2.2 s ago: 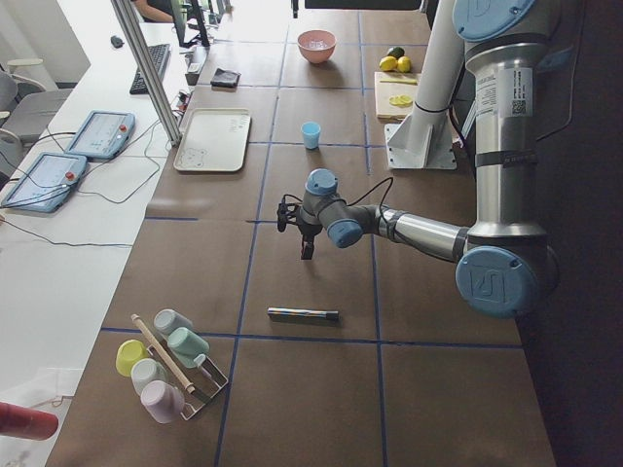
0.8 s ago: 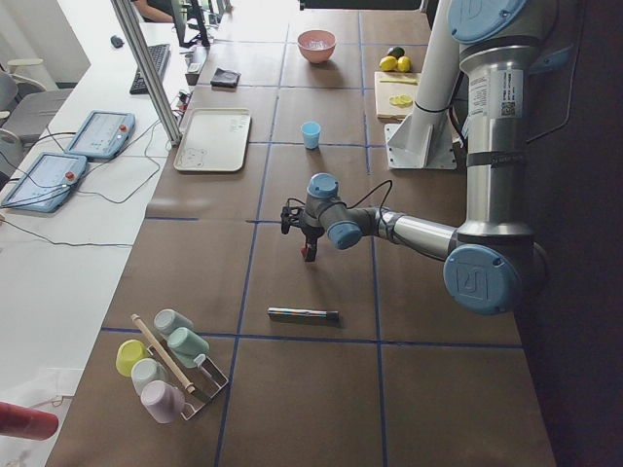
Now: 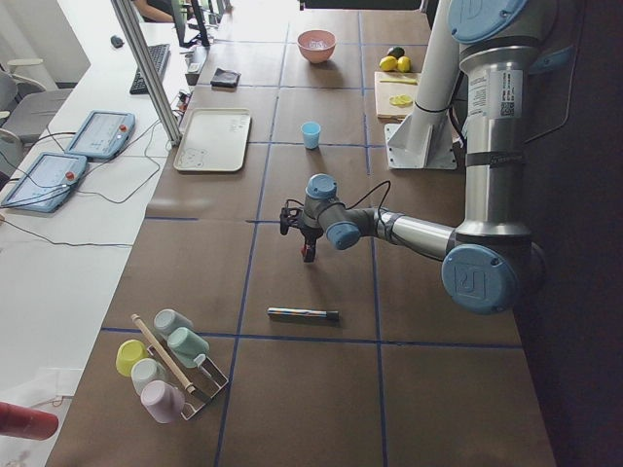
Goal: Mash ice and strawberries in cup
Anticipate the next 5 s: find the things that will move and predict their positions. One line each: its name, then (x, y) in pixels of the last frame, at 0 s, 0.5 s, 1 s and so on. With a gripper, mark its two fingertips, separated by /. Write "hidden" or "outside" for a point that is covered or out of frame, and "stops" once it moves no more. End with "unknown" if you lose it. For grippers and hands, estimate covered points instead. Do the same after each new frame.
red strawberry: (305, 252) (305, 252) (302, 224) (298, 179) (300, 160) (302, 142) (304, 123) hidden hidden hidden hidden
robot's left gripper: (307, 261)/(308, 240) (306, 259)/(306, 245) (304, 245)/(304, 238) (299, 185)/(298, 179) (295, 141)/(292, 134) (293, 123)/(291, 117) (303, 125)/(301, 119) (309, 125)/(307, 120) (311, 127)/(308, 119) (314, 129)/(307, 112) (306, 140)/(303, 123)
robot's right gripper: (301, 12)/(299, 3) (301, 12)/(299, 3) (301, 12)/(299, 3) (307, 13)/(305, 6) (314, 6)/outside stops

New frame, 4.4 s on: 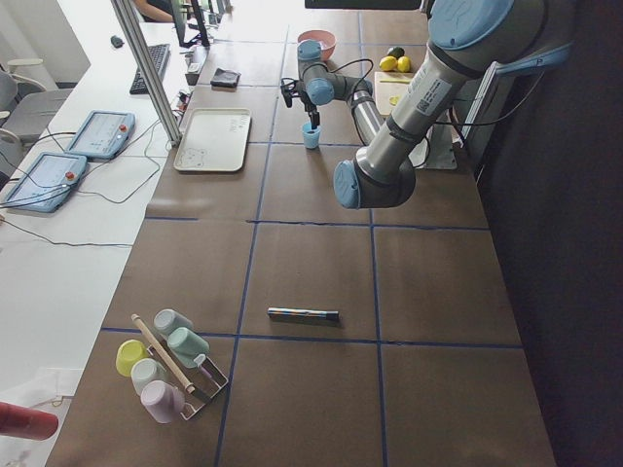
robot's left gripper: (314, 129)/(307, 113) (308, 137)/(304, 120) (288, 165)/(289, 146) (274, 222)/(281, 200) (284, 271)/(290, 246) (284, 312)/(289, 285) (281, 320)/(285, 293) (277, 322)/(282, 295) (282, 328)/(286, 300) stops

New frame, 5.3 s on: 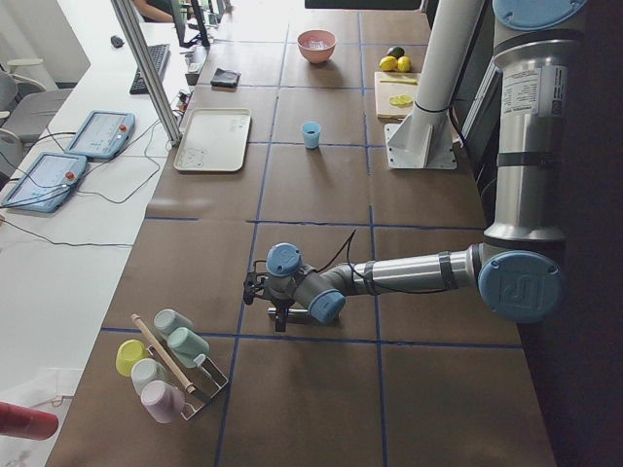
steel muddler with black tip: (303, 314) (303, 314) (303, 314) (303, 314) (303, 314) (295, 281) (287, 242) (279, 203) (280, 168) (282, 134) (285, 109)
robot's left gripper: (282, 327)/(285, 299) (283, 327)/(286, 300) (283, 328)/(286, 300) (283, 328)/(286, 301) (284, 326)/(286, 306) (284, 315)/(284, 306) (275, 266)/(277, 258) (257, 197)/(261, 190) (252, 133)/(256, 127) (262, 106)/(267, 100) (276, 96)/(281, 90)

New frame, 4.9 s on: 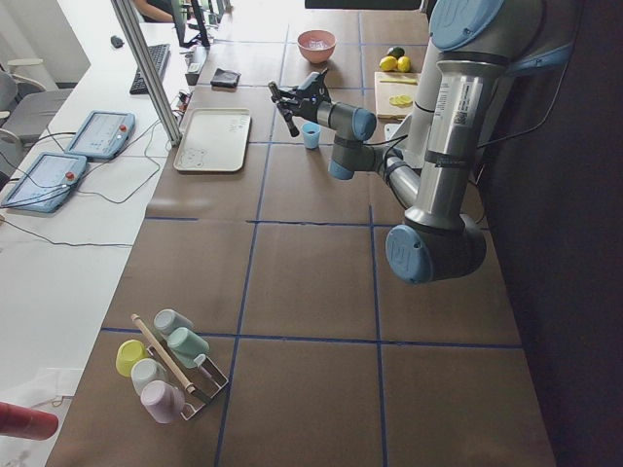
steel muddler with black tip: (283, 109) (290, 108) (296, 105) (301, 102) (306, 100) (307, 101) (307, 105) (307, 110) (306, 114) (305, 111) (300, 104)
robot's left gripper: (272, 98)/(277, 93) (280, 93)/(285, 88) (296, 95)/(301, 91) (302, 82)/(306, 78) (301, 83)/(305, 79) (300, 89)/(304, 85) (299, 92)/(304, 88) (299, 99)/(303, 94) (298, 104)/(302, 99) (298, 102)/(302, 98) (294, 90)/(299, 86)

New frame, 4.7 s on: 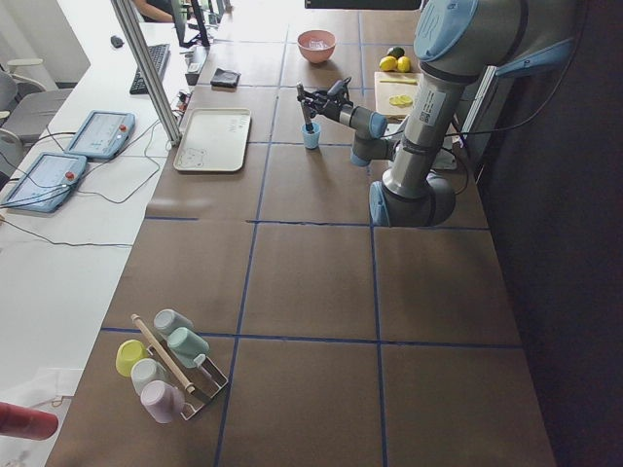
steel muddler with black tip: (305, 108) (296, 101) (288, 95) (283, 121) (278, 157) (278, 197) (289, 247) (291, 273) (294, 299) (295, 309) (295, 312)
robot's left gripper: (297, 98)/(301, 93) (294, 83)/(298, 78) (280, 79)/(286, 74) (254, 113)/(258, 107) (249, 157)/(251, 148) (263, 195)/(262, 187) (273, 249)/(273, 241) (274, 287)/(275, 279) (277, 309)/(279, 300) (278, 314)/(279, 305) (276, 316)/(278, 307)

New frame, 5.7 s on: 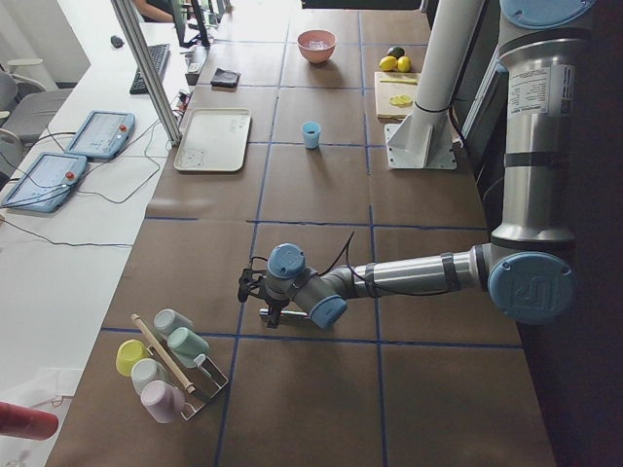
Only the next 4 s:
robot's left gripper: (273, 322)/(276, 303) (271, 322)/(276, 294) (268, 323)/(276, 295) (263, 329)/(273, 298) (270, 332)/(281, 298) (283, 349)/(290, 313) stops

